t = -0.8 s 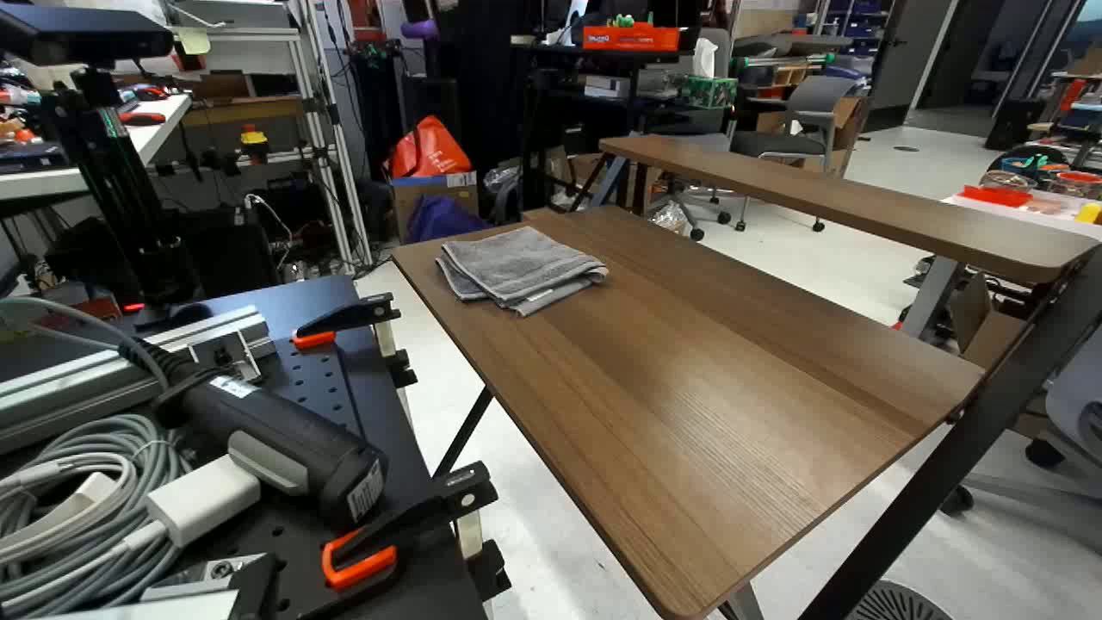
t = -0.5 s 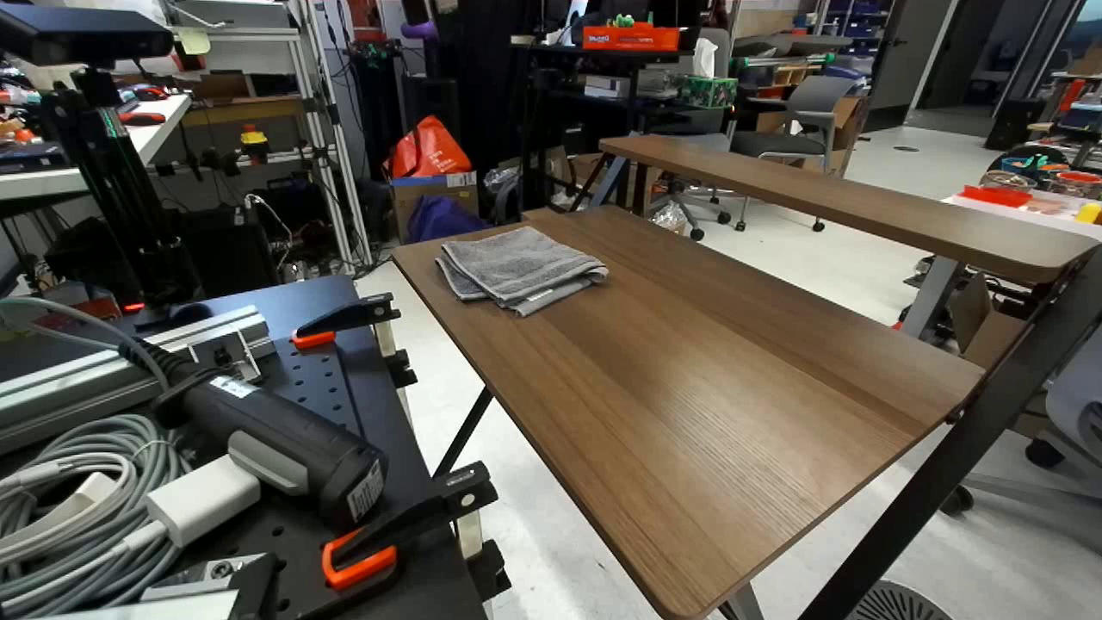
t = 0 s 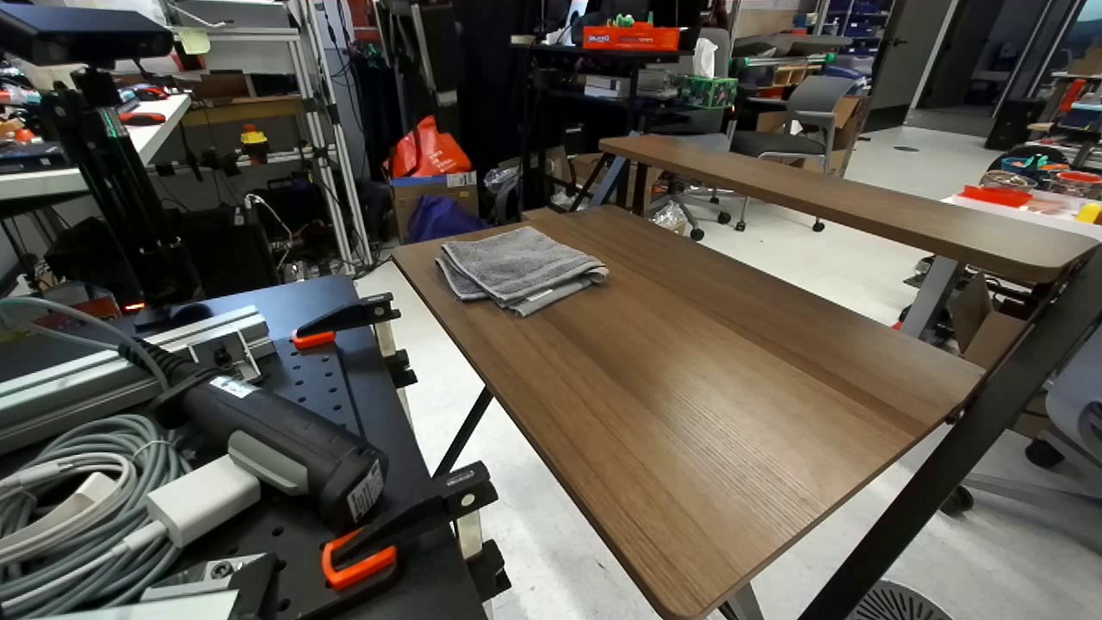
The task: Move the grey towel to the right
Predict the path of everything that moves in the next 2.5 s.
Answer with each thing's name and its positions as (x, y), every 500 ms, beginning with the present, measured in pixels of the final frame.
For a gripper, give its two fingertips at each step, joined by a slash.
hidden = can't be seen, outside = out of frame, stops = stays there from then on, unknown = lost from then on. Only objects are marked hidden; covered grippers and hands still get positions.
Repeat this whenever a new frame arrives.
grey towel: (522, 269) (522, 269) (522, 269) (533, 272) (567, 284) (589, 291)
robot gripper: (417, 121)/(448, 131) (437, 170)/(466, 185) (458, 220)/(485, 238) (485, 257)/(512, 280) (526, 270)/(555, 297) (553, 279)/(584, 308)

